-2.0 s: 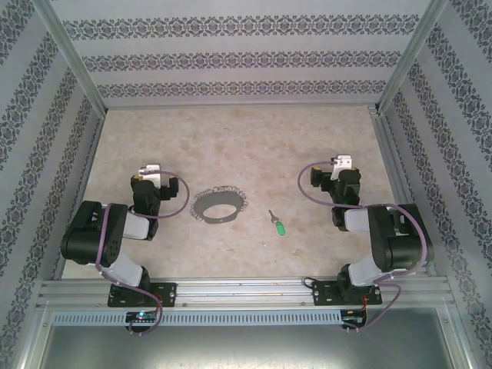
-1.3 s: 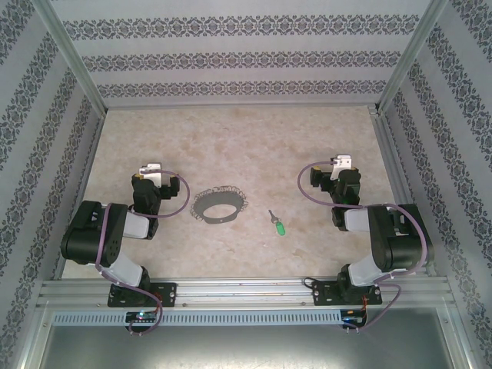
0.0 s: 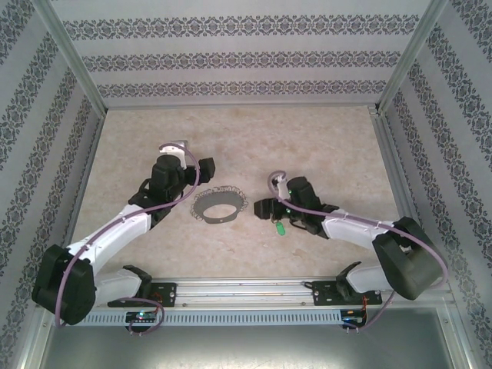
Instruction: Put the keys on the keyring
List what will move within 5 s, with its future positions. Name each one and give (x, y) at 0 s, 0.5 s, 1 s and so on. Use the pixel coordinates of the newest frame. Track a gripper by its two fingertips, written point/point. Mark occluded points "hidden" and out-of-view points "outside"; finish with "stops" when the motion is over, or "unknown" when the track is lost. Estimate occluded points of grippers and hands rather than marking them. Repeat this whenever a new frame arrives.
grey metal keyring plate with rings: (219, 204) (219, 204) (219, 204) (219, 204) (219, 204) (219, 204) (219, 204) (219, 204) (219, 204) (222, 198) (233, 185)
robot's left gripper: (183, 160)/(209, 159) (179, 175)/(204, 171) (181, 178)/(206, 174) (181, 177)/(206, 173) (187, 175)/(211, 171) (191, 177)/(216, 175) (192, 175)/(217, 173) (193, 175)/(218, 173) (194, 175)/(219, 173) (197, 171)/(223, 169) (211, 170)/(233, 174)
robot's right gripper: (255, 205)/(268, 203) (243, 219)/(251, 217) (238, 212)/(259, 207) (263, 190)/(289, 188) (251, 207)/(269, 204) (242, 213)/(252, 211) (240, 212)/(247, 211) (238, 211)/(243, 210) (241, 210)/(241, 210) (244, 192)/(244, 192) (250, 175)/(250, 175)

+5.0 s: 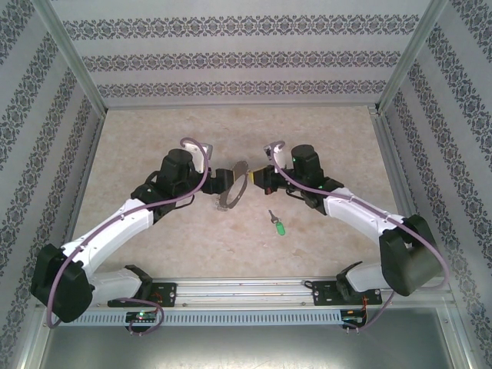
grey metal keyring plate with rings: (233, 185) (227, 198) (223, 205) (228, 194) (224, 194) (224, 195) (226, 196) (226, 197) (219, 204) (214, 209) (214, 211)
robot's left gripper: (212, 170)/(233, 175) (224, 173)/(238, 178) (224, 175)/(238, 180) (231, 180)/(239, 184) (235, 176)/(242, 180) (237, 172)/(242, 175) (240, 174)/(244, 177) (239, 175)/(244, 178) (226, 168)/(234, 171) stops
robot's right gripper: (250, 175)/(250, 175) (251, 174)/(251, 174) (245, 200)/(245, 200) (244, 185)/(245, 185) (241, 183)/(241, 183) (242, 184)/(242, 184) (244, 182)/(244, 182) (244, 181)/(244, 181) (238, 187)/(238, 187) (239, 204)/(239, 204) (239, 208)/(241, 208)

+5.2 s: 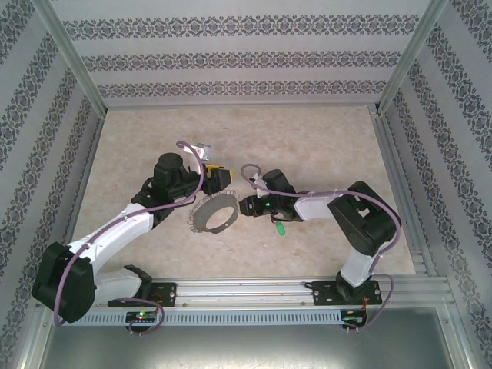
grey metal keyring plate with rings: (214, 212) (214, 212) (214, 212) (214, 212) (214, 212) (218, 208) (223, 203) (230, 194) (239, 183) stops
robot's left gripper: (224, 169)/(233, 173) (224, 169)/(233, 173) (223, 169)/(233, 173) (223, 169)/(233, 172) (222, 170)/(232, 173) (223, 170)/(233, 174) (212, 169)/(227, 174) (217, 165)/(228, 170) (235, 159)/(240, 164) (244, 157)/(249, 160) (241, 155)/(245, 160)
robot's right gripper: (240, 208)/(245, 207) (238, 207)/(245, 205) (239, 209)/(245, 207) (239, 206)/(240, 206) (238, 208)/(240, 207) (240, 207)/(241, 207) (238, 198)/(238, 198) (248, 173)/(248, 173) (253, 163)/(253, 163) stops

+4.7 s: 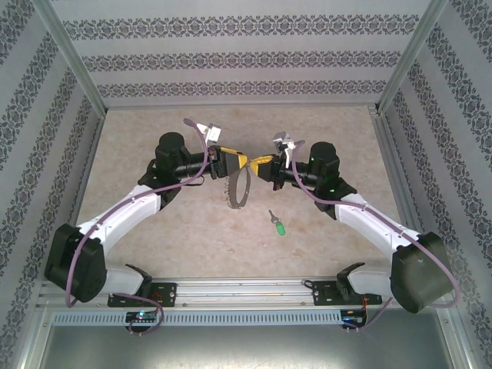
grey metal keyring plate with rings: (238, 181) (239, 185) (238, 184) (244, 189) (249, 195) (250, 184) (235, 184) (239, 178) (242, 171) (249, 170) (252, 171)
robot's left gripper: (242, 155)/(247, 159) (242, 157)/(246, 161) (244, 158)/(247, 162) (244, 162)/(246, 164) (243, 166)/(243, 166) (238, 163)/(238, 163) (233, 157)/(233, 157) (233, 157)/(234, 157) (236, 152)/(236, 152) (246, 149)/(246, 149) (249, 148)/(249, 149)
robot's right gripper: (251, 164)/(251, 164) (249, 164)/(249, 163) (248, 164)/(248, 164) (246, 162)/(247, 162) (246, 163)/(246, 163) (258, 159)/(263, 155) (239, 181)/(243, 178) (251, 162)/(255, 160) (244, 163)/(247, 161) (263, 149)/(266, 147) (261, 151)/(262, 148)

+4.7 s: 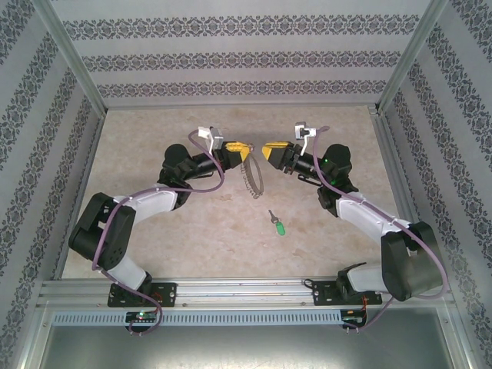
robot's right gripper: (263, 149)/(266, 146) (257, 153)/(259, 151) (256, 147)/(257, 144) (260, 154)/(261, 152) (255, 154)/(256, 152) (259, 153)/(260, 152) (255, 156)/(256, 154) (254, 153)/(255, 151) (254, 152)/(255, 150) (262, 146)/(264, 144) (255, 151)/(257, 149)

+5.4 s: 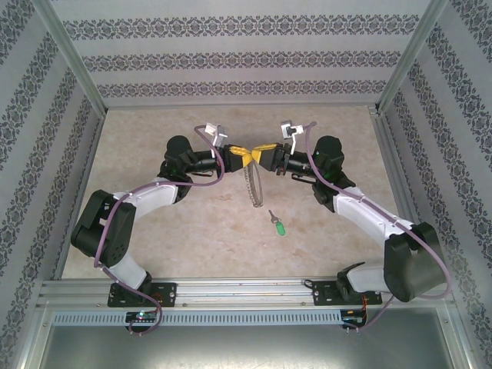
grey metal keyring plate with rings: (253, 180) (253, 178) (253, 176) (248, 179) (245, 181) (249, 178) (251, 166) stops
robot's left gripper: (252, 156)/(252, 156) (252, 156)/(252, 156) (252, 155)/(252, 155) (252, 155)/(252, 155) (251, 153)/(251, 154) (251, 153)/(251, 153) (237, 132)/(241, 137) (237, 136)/(240, 141) (239, 138)/(241, 141) (244, 142)/(246, 145) (246, 144)/(248, 147)
robot's right gripper: (252, 153)/(254, 151) (252, 163)/(255, 161) (256, 159)/(259, 156) (256, 158)/(259, 156) (250, 158)/(251, 157) (253, 156)/(253, 156) (254, 150)/(254, 150) (254, 145)/(254, 145) (249, 146)/(249, 146) stops

